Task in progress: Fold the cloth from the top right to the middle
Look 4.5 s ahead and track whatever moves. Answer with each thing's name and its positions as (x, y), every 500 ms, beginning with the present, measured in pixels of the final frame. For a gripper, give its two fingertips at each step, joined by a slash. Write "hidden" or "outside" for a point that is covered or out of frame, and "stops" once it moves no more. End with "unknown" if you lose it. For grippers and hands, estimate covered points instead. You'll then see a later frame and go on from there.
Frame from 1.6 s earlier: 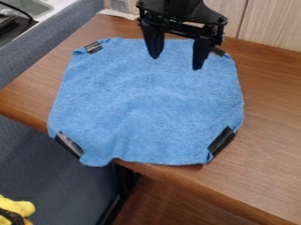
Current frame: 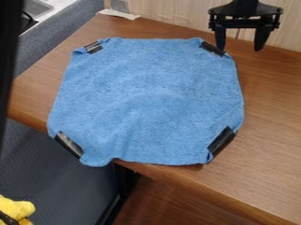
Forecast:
blue cloth with black taped corners: (147, 101) (147, 101) (147, 101) (148, 100) (149, 101) (150, 104) (149, 104) (143, 108) (140, 110) (139, 112)
black robot gripper: (221, 51)/(257, 51) (219, 54)/(250, 55) (218, 56)/(243, 58) (220, 57)/(231, 58) (223, 58)/(229, 58) (224, 55)/(230, 55) (208, 46)/(215, 46) (182, 56)/(190, 56) (160, 75)/(168, 75) (144, 93)/(152, 93)

